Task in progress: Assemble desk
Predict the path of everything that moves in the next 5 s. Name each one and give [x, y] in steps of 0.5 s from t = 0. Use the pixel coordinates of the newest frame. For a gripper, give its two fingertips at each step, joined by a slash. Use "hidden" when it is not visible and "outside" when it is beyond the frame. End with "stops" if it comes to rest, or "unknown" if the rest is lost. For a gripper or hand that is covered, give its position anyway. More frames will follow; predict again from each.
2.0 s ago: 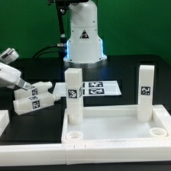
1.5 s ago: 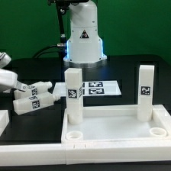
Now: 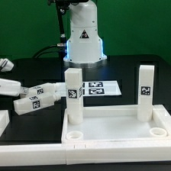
white table leg: [39, 91] [37, 83] [32, 72] [28, 61] [38, 51] [60, 54] [87, 61] [115, 68] [127, 72] [137, 76] [147, 82]
white table leg: [36, 103] [37, 106] [38, 111] stops
gripper: [23, 92]/[27, 92] [23, 67]/[27, 66] [23, 50]/[29, 47] [19, 44]/[26, 40] [47, 28]/[59, 22] [52, 29]/[65, 24] [84, 37]/[98, 33] [106, 41]/[122, 38] [111, 42]/[127, 40] [135, 49]/[150, 48] [133, 55]/[149, 54]

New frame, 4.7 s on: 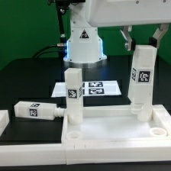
white table leg: [142, 77] [151, 85] [159, 92] [159, 97] [158, 98] [160, 100] [162, 102] [163, 105] [163, 104] stops
gripper: [134, 49]/[149, 48] [140, 57]/[156, 56] [151, 64]/[167, 62] [150, 68]/[166, 67] [151, 70]/[167, 69] [156, 68]/outside [156, 74]/outside [156, 78]/outside [151, 79]/outside [149, 83]/outside [133, 81]/[167, 81]

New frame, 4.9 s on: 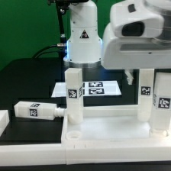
white table leg: [162, 104] [162, 104] [161, 103] [161, 103] [160, 104] [159, 104] [158, 105] [159, 105] [159, 105] [160, 105] [161, 105]
gripper: [136, 82]/[169, 82] [139, 86]/outside [152, 89]/outside [141, 84]/outside [151, 83]/[168, 82] [149, 86]/[164, 87] [151, 85]/[158, 89] [146, 81]/outside [142, 83]/outside [145, 89]/outside [155, 87]/[169, 88]

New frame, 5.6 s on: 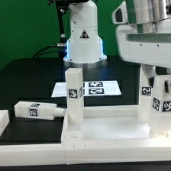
white table leg: [163, 106] [163, 106] [163, 106] [160, 107] stops
gripper: [157, 87]/[168, 90] [148, 86]/outside [147, 90]/outside [152, 89]/[169, 88] [163, 88]/outside [167, 88]/outside [147, 87]/outside [143, 89]/outside [153, 87]/[169, 88] [163, 87]/[169, 90] [149, 88]/outside

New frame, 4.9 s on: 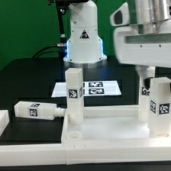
white table leg: [160, 108] [160, 108] [160, 108] [161, 108] [160, 108] [160, 108] [159, 108] [159, 108] [157, 108] [161, 109] [160, 109]
gripper: [157, 88]/outside [143, 89]/outside [146, 89]/outside [155, 87]/outside [156, 87]/[166, 90] [141, 88]/[169, 89] [135, 88]/outside [141, 91]/[169, 84] [147, 89]/[163, 86] [156, 86]/outside [156, 86]/[168, 88]

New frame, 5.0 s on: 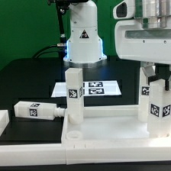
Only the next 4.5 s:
white table leg: [160, 109] [160, 109] [159, 109] [159, 109] [159, 109] [159, 109] [159, 108] [157, 109] stops
gripper: [156, 86]/[168, 88] [164, 85]/[166, 89] [148, 86]/outside [144, 89]/outside [150, 93]/[169, 94] [155, 92]/[168, 95] [162, 91]/[165, 96] [161, 92]/[162, 97] [153, 68]/[161, 75] [153, 70]/[162, 77]

